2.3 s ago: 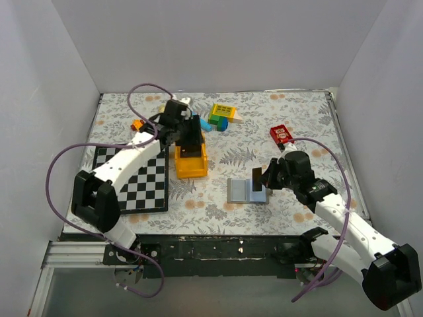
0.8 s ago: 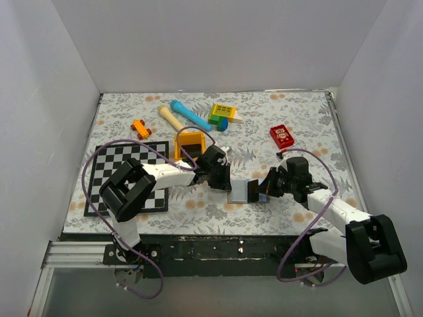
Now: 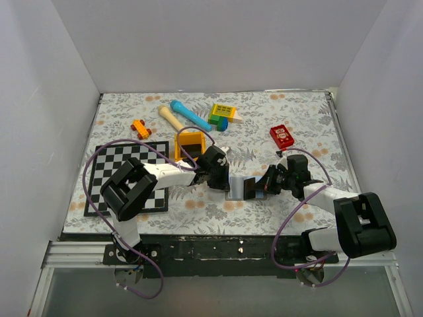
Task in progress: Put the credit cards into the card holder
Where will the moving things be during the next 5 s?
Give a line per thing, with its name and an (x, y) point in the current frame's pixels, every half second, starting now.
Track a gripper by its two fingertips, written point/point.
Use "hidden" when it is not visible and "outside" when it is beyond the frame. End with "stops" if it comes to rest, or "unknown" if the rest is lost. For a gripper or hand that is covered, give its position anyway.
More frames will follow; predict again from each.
robot's left gripper: (228, 189)/(230, 189) (221, 183)/(226, 183) (221, 183)/(224, 183) (224, 184)/(227, 184) stops

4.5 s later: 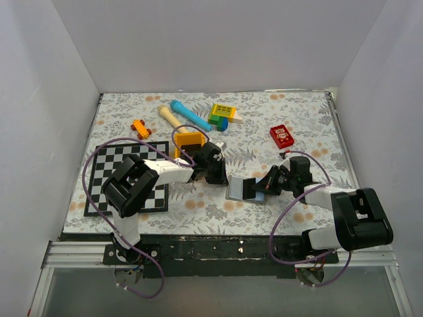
black credit card: (249, 188) (249, 187) (248, 187) (245, 187) (238, 187) stops
robot's right gripper: (252, 187)/(252, 187) (251, 185)/(251, 185) (250, 185)/(250, 185) (248, 185)/(248, 185) (241, 186)/(241, 186) (242, 183)/(249, 186) (254, 189)/(254, 189) (250, 187)/(250, 187) (246, 188)/(246, 188) (243, 188)/(243, 188) (257, 181)/(268, 183)

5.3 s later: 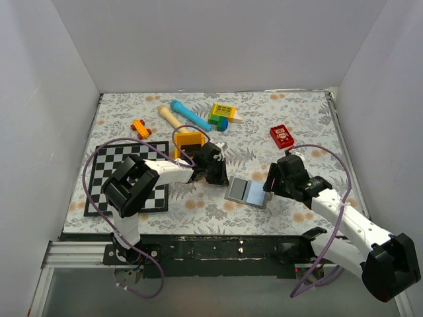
grey folding card holder: (247, 192) (247, 192) (247, 192) (245, 190) (241, 188) (241, 188) (242, 188) (240, 186) (238, 186) (235, 187) (245, 185)
robot's right gripper: (264, 186)/(279, 190) (267, 191)/(278, 194) (272, 192)/(272, 192) (266, 184)/(266, 184) (240, 175)/(240, 175) (226, 181)/(234, 181) (251, 180)/(258, 181) (259, 190)/(261, 190) (240, 191)/(248, 191) (235, 185)/(246, 188) (241, 184)/(242, 184)

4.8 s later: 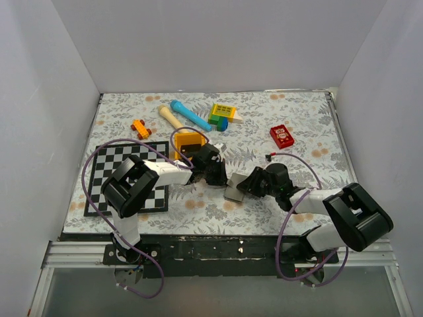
grey folding card holder: (236, 188) (255, 182) (265, 186) (262, 198) (249, 202) hidden (243, 186) (244, 185) (248, 183) stops
robot's left gripper: (228, 185)/(229, 185) (225, 185)/(226, 185) (210, 173)/(216, 172) (195, 173)/(203, 172) (190, 180)/(198, 178) (208, 174)/(213, 174) (231, 173)/(235, 174) (240, 180)/(242, 181) (232, 198)/(232, 198) (240, 190)/(241, 191) (241, 182)/(242, 182)
robot's right gripper: (238, 185)/(241, 187) (254, 175)/(255, 176) (275, 182)/(276, 182) (257, 189)/(258, 188) (244, 194)/(245, 193) (244, 186)/(245, 186) (241, 185)/(242, 185) (244, 181)/(245, 181) (249, 179)/(251, 179) stops

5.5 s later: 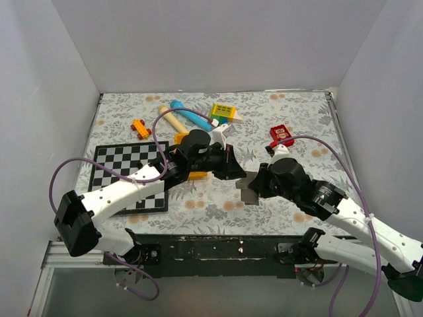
grey folding card holder: (249, 188) (256, 182) (260, 195) (251, 201) (245, 204) stops
robot's left gripper: (245, 173)/(246, 173) (238, 178)/(239, 178) (196, 161)/(197, 160) (180, 158)/(182, 157) (203, 171)/(205, 170) (239, 197)/(240, 197) (252, 197)/(253, 197) (245, 190)/(245, 190) (245, 196)/(245, 196) (245, 200)/(245, 201) (244, 203)/(245, 203)
robot's right gripper: (250, 184)/(251, 184) (257, 179)/(259, 179) (259, 190)/(260, 189) (234, 200)/(244, 194) (254, 187)/(263, 187) (271, 192)/(272, 193) (269, 192)/(269, 192) (268, 189)/(268, 190) (264, 189)/(265, 189) (262, 189)/(264, 190) (259, 188)/(259, 188)

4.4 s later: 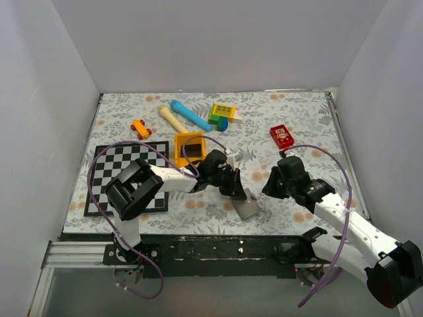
robot's right gripper: (263, 190)/(265, 190) (259, 189)/(259, 189) (257, 191)/(257, 191) (252, 195)/(252, 195) (252, 198)/(252, 198) (253, 196)/(253, 196) (254, 191)/(254, 191) (254, 193)/(254, 193) (252, 196)/(252, 196) stops

